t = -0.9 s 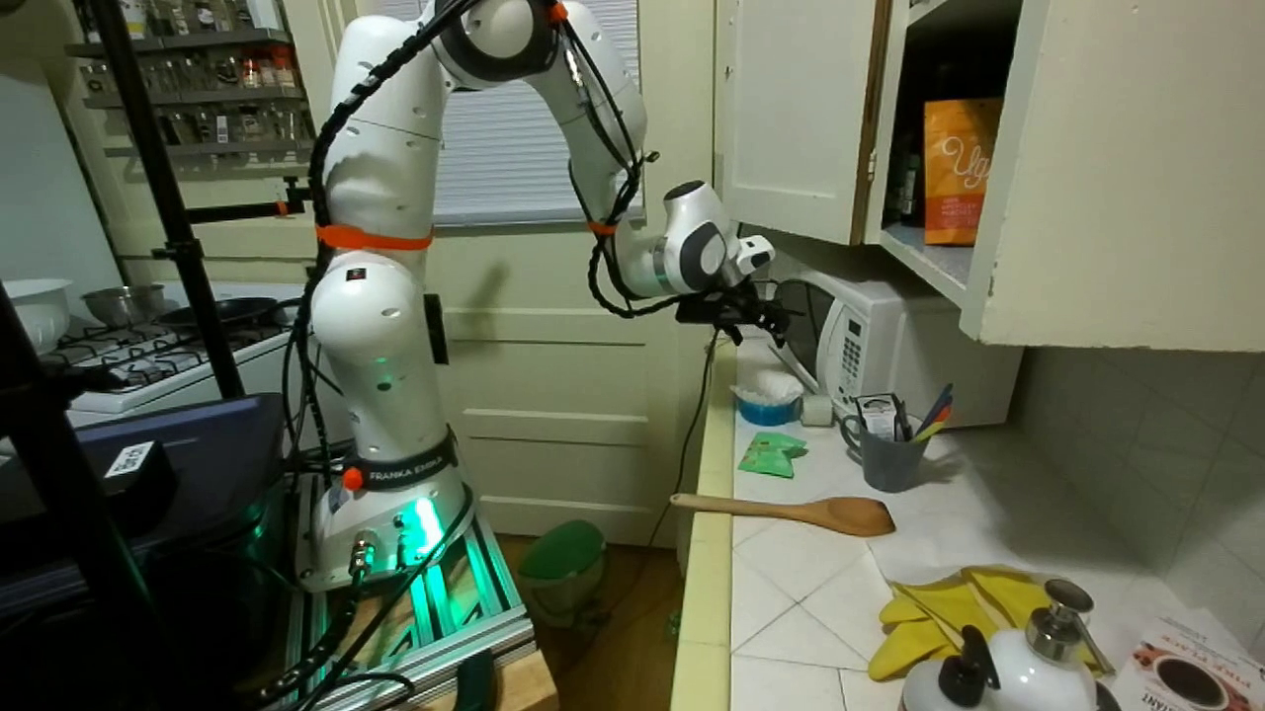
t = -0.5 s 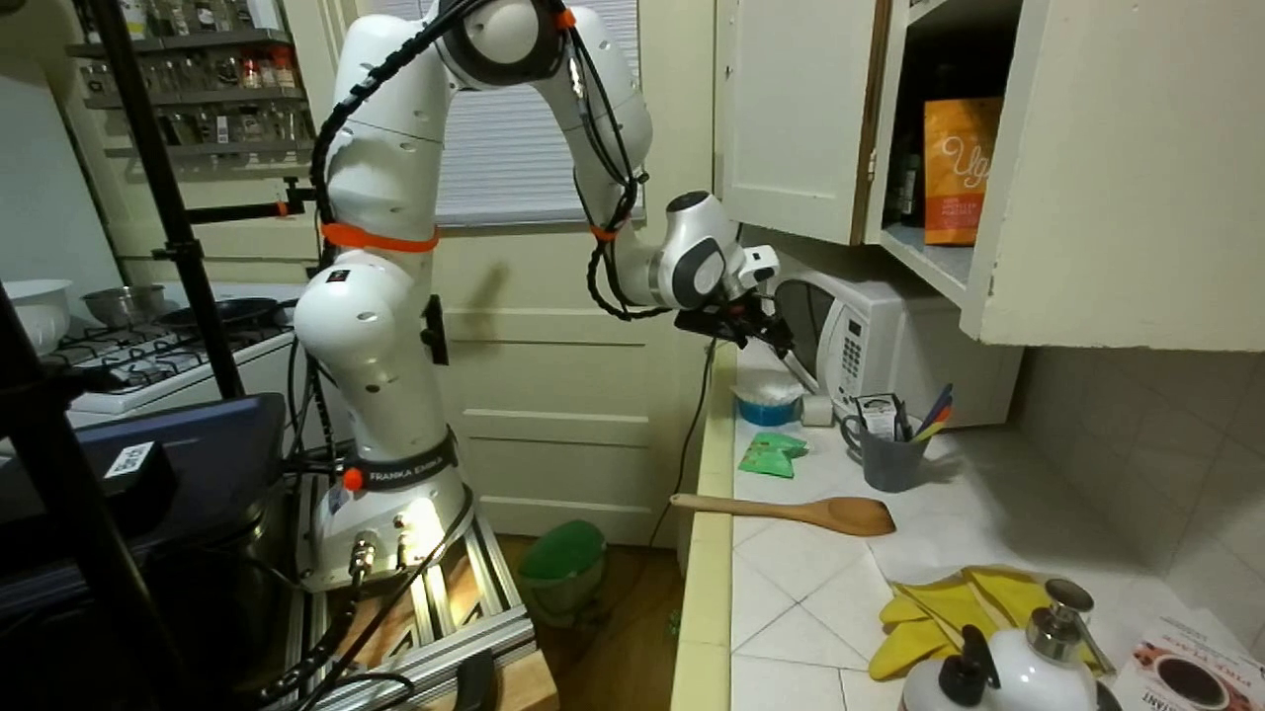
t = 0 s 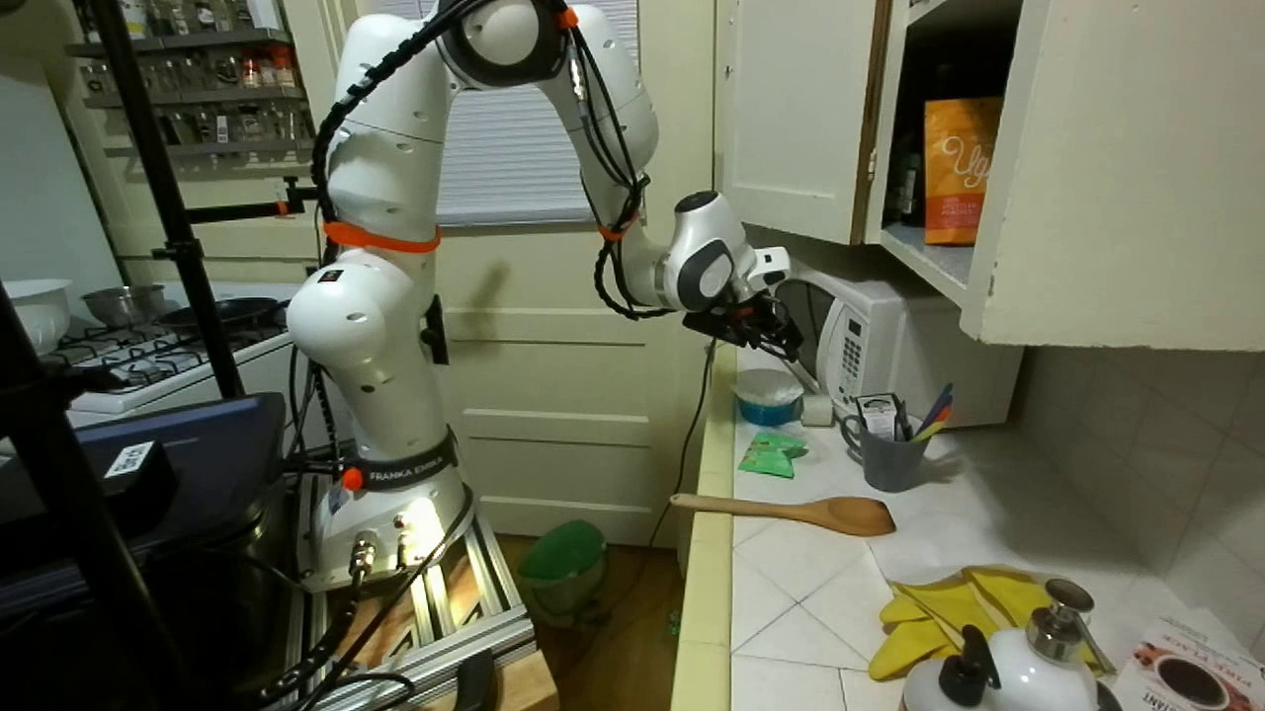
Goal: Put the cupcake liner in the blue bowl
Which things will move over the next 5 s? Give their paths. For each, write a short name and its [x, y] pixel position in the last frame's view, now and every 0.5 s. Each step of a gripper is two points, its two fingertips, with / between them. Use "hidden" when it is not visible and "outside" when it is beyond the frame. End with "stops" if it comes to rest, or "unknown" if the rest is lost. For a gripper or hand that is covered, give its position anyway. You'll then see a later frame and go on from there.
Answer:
gripper: [793, 358]/[758, 347] [796, 384]/[765, 367] [787, 388]/[759, 369] [781, 388]/[763, 374] [773, 387]/[770, 385] [770, 408]/[769, 408] [769, 410]/[769, 409] [764, 389]/[764, 389] [763, 389]/[762, 389] [754, 403]/[754, 403] [763, 422]/[763, 422]

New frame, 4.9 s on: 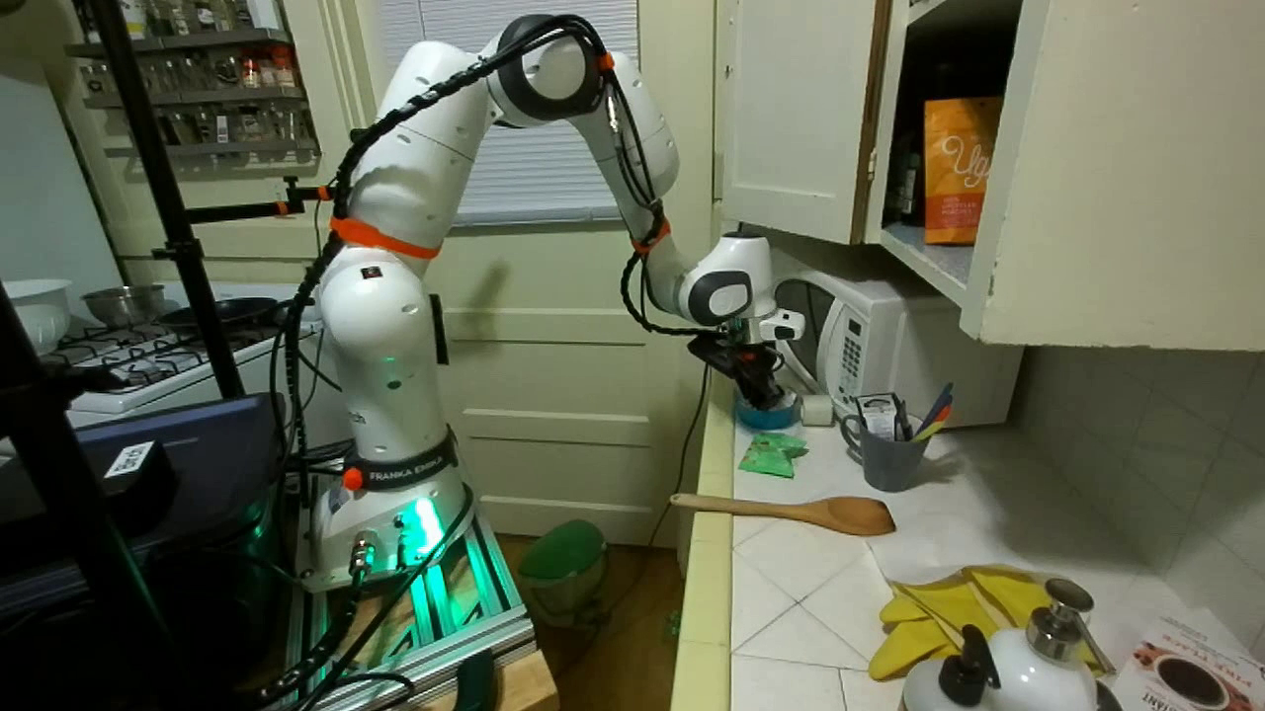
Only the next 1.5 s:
gripper: [761, 422]/[760, 422] [765, 413]/[765, 413] [762, 383]/[762, 383] [752, 348]/[751, 348]

